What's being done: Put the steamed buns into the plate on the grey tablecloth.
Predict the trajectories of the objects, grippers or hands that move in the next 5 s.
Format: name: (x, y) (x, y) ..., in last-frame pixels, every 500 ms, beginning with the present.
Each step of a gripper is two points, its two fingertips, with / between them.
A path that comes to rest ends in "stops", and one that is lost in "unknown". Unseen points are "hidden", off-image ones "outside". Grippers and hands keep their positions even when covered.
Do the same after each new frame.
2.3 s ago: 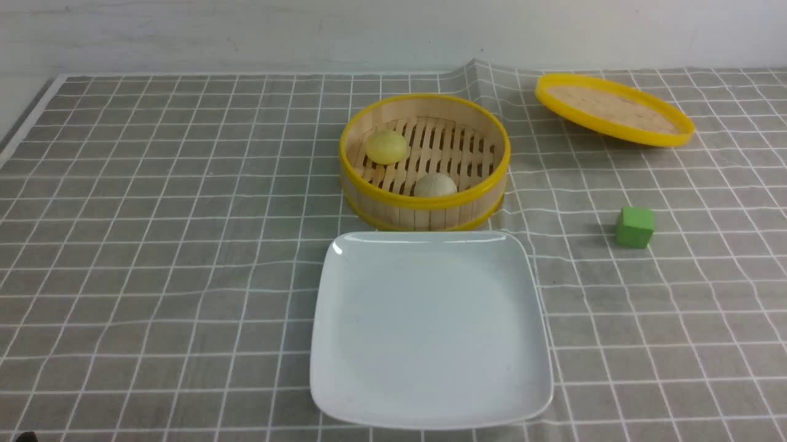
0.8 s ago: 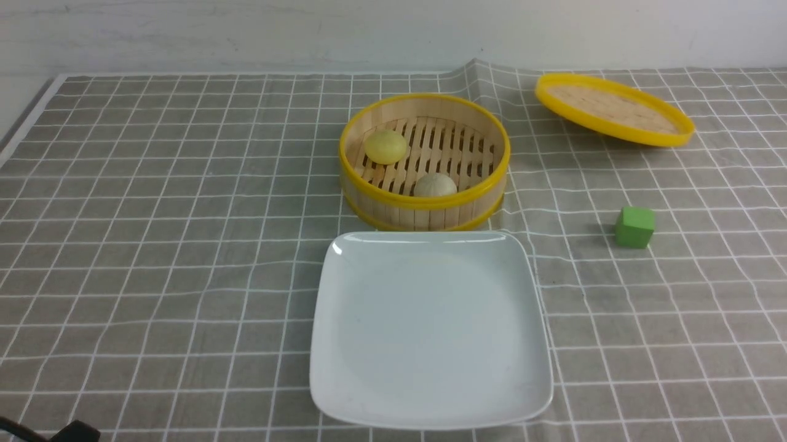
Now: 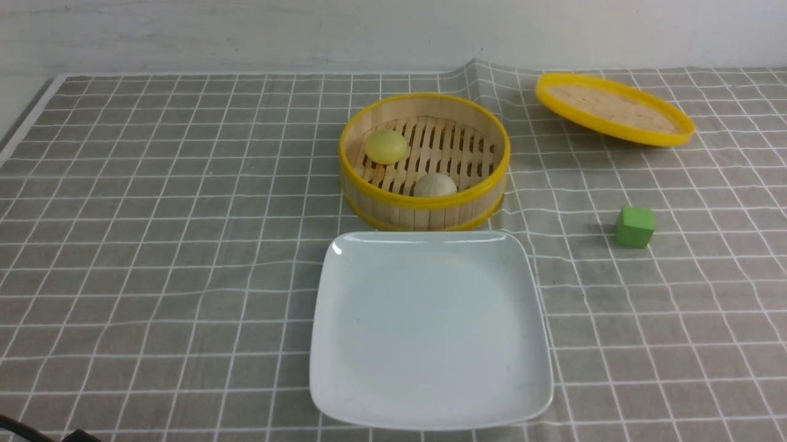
yellow steamed bun: (386, 147) (386, 147) (386, 147) (386, 147) (386, 147) (386, 147) (386, 147) (384, 149) (382, 150) (370, 79) (331, 209)
robot's left gripper: outside (39, 346)/(39, 345) (130, 273)/(130, 273) (147, 214)/(149, 214) (194, 159)/(196, 158) (323, 101)/(337, 101) (349, 140)/(381, 136) (368, 134)/(399, 130) (372, 151)/(398, 153) (364, 71)/(366, 71) (329, 201)/(331, 201)
robot's right gripper: outside outside outside (770, 331)/(772, 331) (639, 365)/(641, 364) (631, 339)/(636, 336) (629, 334)/(641, 328) (619, 326)/(634, 317) (612, 327)/(631, 317) (608, 328)/(630, 317) (610, 335)/(633, 323)

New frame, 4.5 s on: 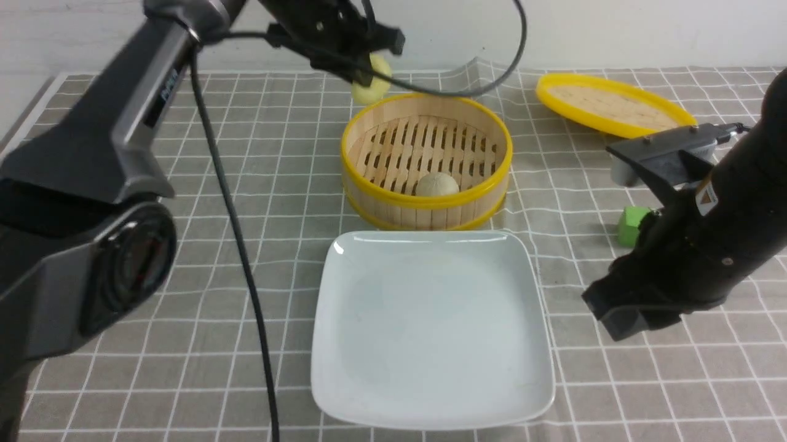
yellow steamed bun: (370, 79) (331, 209) (355, 281) (377, 336) stops
white steamed bun: (437, 190) (437, 190) (437, 190) (436, 190) (434, 190) (434, 190) (434, 190) (434, 190) (435, 192) (461, 220) (486, 248)
robot's left gripper: (364, 71)/(366, 71) (329, 201)/(331, 201) (371, 302)/(391, 307) (349, 158)/(388, 168) (155, 127)/(155, 127) (167, 151)/(169, 151) (167, 151)/(169, 151) (167, 151)/(169, 151) (166, 151)/(170, 151) (166, 150)/(170, 150) (169, 144)/(175, 144)
robot's right gripper: (608, 328)/(630, 317) (610, 335)/(633, 323) (598, 326)/(621, 315) (609, 346)/(632, 334) (497, 240)/(518, 231) (418, 193)/(454, 179) (425, 186)/(429, 184) (441, 138)/(443, 137) (417, 177)/(452, 168) (437, 157)/(440, 156) (496, 65)/(500, 65)

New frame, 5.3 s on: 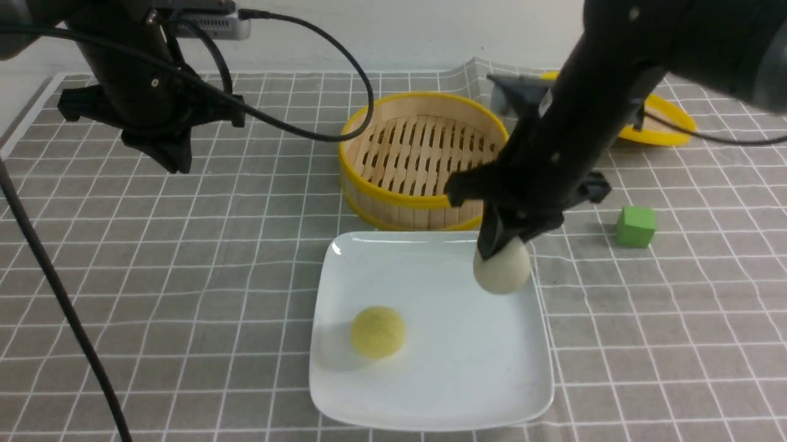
white steamed bun: (502, 265) (484, 312) (496, 326) stops
robot's left gripper: (179, 162)/(185, 162) (197, 190)/(203, 191) (196, 170)/(204, 170) (193, 166)/(200, 167) (196, 166)/(197, 166) (197, 164)/(198, 164) (196, 164)/(198, 164) (128, 103)/(130, 103) outside outside outside
robot's right gripper: (484, 241)/(491, 240) (454, 263)/(507, 253) (605, 60)/(612, 57) outside outside outside outside outside outside stops

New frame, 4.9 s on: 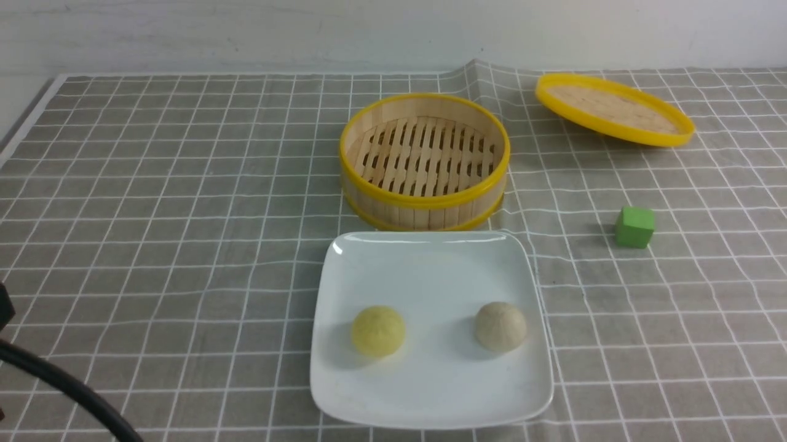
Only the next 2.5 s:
robot's left gripper: outside (6, 375)/(14, 376) outside outside outside outside

